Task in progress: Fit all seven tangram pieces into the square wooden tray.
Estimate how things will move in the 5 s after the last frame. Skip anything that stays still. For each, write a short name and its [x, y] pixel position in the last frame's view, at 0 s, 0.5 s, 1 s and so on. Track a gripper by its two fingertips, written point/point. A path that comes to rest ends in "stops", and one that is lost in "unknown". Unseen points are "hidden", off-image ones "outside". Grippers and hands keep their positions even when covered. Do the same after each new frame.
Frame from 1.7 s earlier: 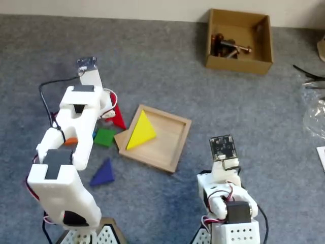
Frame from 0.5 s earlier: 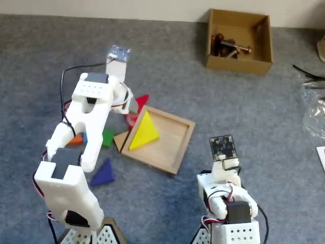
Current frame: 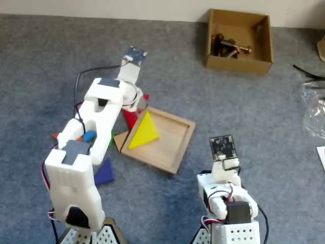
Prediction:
large red triangle: [134, 109] [131, 110] [126, 111] [118, 115] [116, 115] [116, 115] [116, 115] [116, 115] [116, 115] [114, 112] [114, 112]
large yellow triangle: [145, 133] [145, 137] [145, 141] [145, 144] stops
left gripper: [126, 105]/[142, 113] [122, 106]/[139, 115] [118, 108]/[135, 116] [108, 111]/[128, 118] [104, 112]/[126, 118] [104, 112]/[125, 118] [104, 112]/[125, 118] [104, 112]/[124, 118] [104, 112]/[123, 118] [101, 110]/[112, 117] [101, 109]/[119, 115]

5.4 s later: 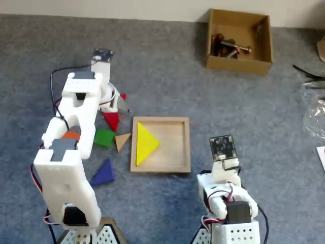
left gripper: [102, 108]/[127, 112] [102, 104]/[127, 107] [102, 107]/[127, 112] [100, 106]/[127, 111] [101, 108]/[126, 114] [102, 110]/[125, 117] [103, 110]/[124, 117] [103, 109]/[123, 116] [103, 109]/[123, 115] [101, 109]/[107, 116] [100, 108]/[106, 115]

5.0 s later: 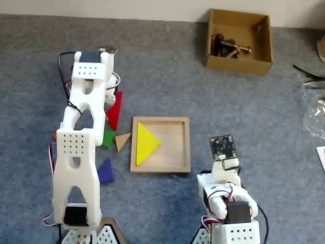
left gripper: [100, 108]/[106, 115] [99, 106]/[105, 113] [100, 104]/[121, 110] [99, 105]/[127, 113] [97, 107]/[123, 115] [98, 107]/[122, 116] [98, 108]/[122, 116] [98, 108]/[121, 116] stops

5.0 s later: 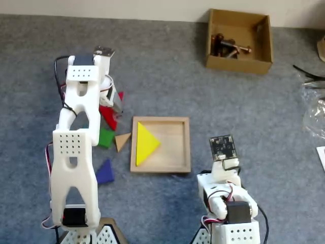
large red triangle: [112, 110] [113, 110] [114, 111] [117, 113] stops
left gripper: [99, 108]/[119, 116] [100, 108]/[119, 117] [101, 108]/[117, 117] [102, 108]/[113, 116] [103, 108]/[116, 118] [104, 109]/[126, 120] stops

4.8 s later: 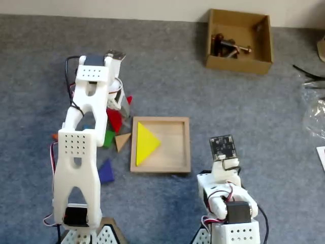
large red triangle: [118, 112] [118, 112] [118, 112] [118, 112] [120, 108] [131, 109] [143, 116] [150, 121] [156, 130] [159, 139] [159, 147]
left gripper: [107, 109]/[127, 121] [107, 109]/[127, 121] [107, 109]/[127, 121] [106, 109]/[127, 121] [108, 105]/[129, 117] [119, 105]/[140, 119] [130, 111]/[152, 126] [138, 115]/[157, 132] [146, 123]/[162, 142] [151, 130]/[163, 151] [154, 136]/[162, 161]

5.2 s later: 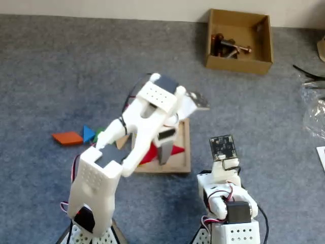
large red triangle: [159, 150] [162, 154] [163, 158] [162, 156] [160, 155] [158, 157] [159, 157] [161, 157] [160, 154] stops
left gripper: [155, 139]/[161, 164] [158, 143]/[163, 168] [160, 146]/[164, 171] [159, 145]/[163, 170] [157, 144]/[162, 168] [155, 146]/[159, 170] [156, 146]/[161, 170] [157, 145]/[162, 171] [157, 142]/[162, 167] [155, 139]/[161, 161] [155, 138]/[160, 154]

